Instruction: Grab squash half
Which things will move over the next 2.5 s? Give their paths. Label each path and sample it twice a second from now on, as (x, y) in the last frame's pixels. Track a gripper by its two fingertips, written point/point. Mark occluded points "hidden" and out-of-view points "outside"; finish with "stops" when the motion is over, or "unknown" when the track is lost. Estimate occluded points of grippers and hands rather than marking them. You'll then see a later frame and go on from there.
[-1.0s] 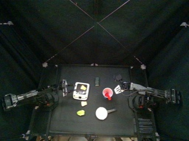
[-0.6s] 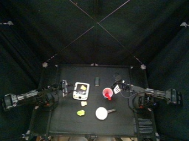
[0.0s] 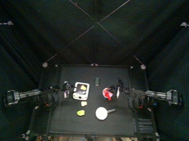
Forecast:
left gripper: (77, 87)/(76, 92) (83, 90)/(78, 92) (85, 89)/(80, 92) (86, 89)/(81, 91) stops
right gripper: (107, 88)/(107, 90) (107, 90)/(107, 93) (109, 91)/(109, 94) stops

